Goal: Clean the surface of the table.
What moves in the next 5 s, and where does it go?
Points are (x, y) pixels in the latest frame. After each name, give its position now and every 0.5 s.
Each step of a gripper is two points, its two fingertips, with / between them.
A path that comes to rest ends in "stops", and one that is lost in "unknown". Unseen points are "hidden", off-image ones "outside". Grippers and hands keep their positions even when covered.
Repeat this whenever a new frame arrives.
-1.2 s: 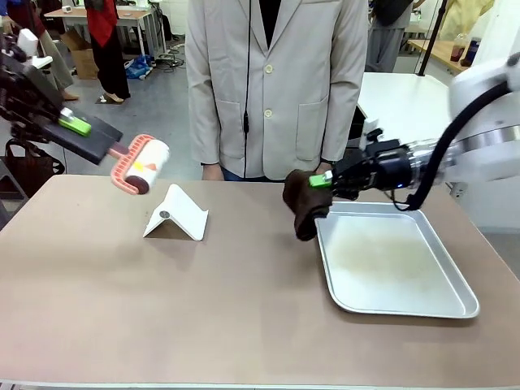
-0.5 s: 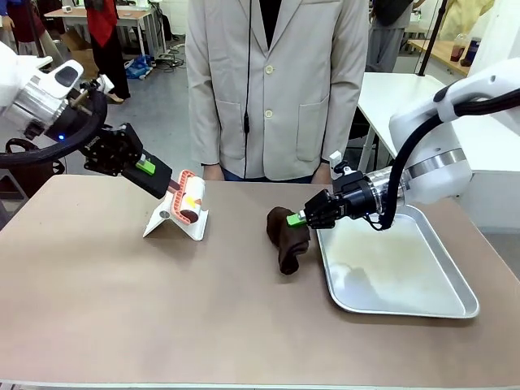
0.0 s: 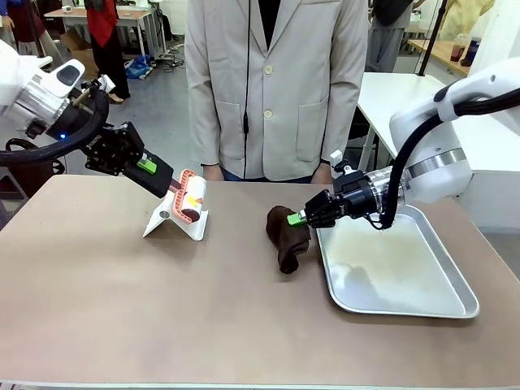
pink lint roller with black handle: (169, 186) (174, 192) (178, 200) (182, 206) stops
dark brown cloth: (288, 236) (277, 235) (277, 238) (276, 241) (276, 242) (278, 243) stops
robot's left gripper: (155, 172)/(149, 176) (162, 177)/(156, 181) (171, 185)/(164, 188) (174, 192)/(167, 194) (174, 191)/(166, 194) (178, 185)/(148, 195) (165, 178)/(133, 189) (136, 164)/(107, 182) (54, 159)/(42, 188) (20, 162)/(21, 201) (45, 159)/(50, 197)
robot's right gripper: (289, 224)/(288, 222) (278, 223)/(276, 222) (278, 226)/(276, 224) (278, 230)/(276, 229) (279, 232)/(275, 229) (282, 235)/(274, 229) (290, 238)/(275, 228) (304, 228)/(280, 221) (330, 218)/(310, 199) (388, 225)/(395, 189) (415, 225)/(429, 188)

